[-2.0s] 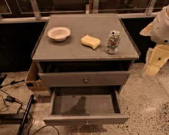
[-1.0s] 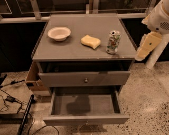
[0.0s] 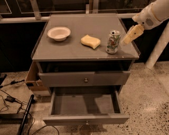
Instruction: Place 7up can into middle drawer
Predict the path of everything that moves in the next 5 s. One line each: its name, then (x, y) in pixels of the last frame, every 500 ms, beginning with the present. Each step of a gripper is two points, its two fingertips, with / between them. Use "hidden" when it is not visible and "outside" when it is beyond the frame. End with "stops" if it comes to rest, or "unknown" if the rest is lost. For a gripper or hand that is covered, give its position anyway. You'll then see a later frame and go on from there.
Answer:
robot gripper: (122, 45)/(121, 35) (122, 46)/(121, 36) (122, 50)/(120, 39) (118, 52)/(116, 40) (114, 54)/(112, 42) (110, 54)/(110, 41) (105, 52)/(108, 40) (105, 49)/(107, 40) (106, 48)/(107, 40) (106, 49)/(108, 41) (109, 52)/(110, 43)

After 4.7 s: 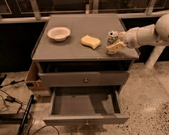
7up can: (112, 42) (116, 46) (118, 55) (118, 57) (113, 68) (105, 84) (98, 98) (97, 98) (96, 99) (94, 98) (91, 97)
robot gripper: (106, 49)/(108, 41) (110, 54)/(111, 44) (114, 64)/(113, 51) (114, 67)/(113, 53) (109, 78)/(108, 64) (101, 93)/(101, 80) (94, 107)/(93, 95) (94, 107)/(93, 96) (93, 107)/(93, 96) (91, 106)/(90, 96) (88, 104)/(88, 95)

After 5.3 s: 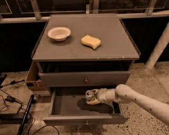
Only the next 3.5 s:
7up can: (90, 96) (89, 98) (89, 100) (89, 101) stops
robot gripper: (87, 103)/(86, 95) (87, 105)/(86, 97) (86, 106)/(86, 98) (86, 107)/(85, 99) (85, 107)/(85, 99) stops

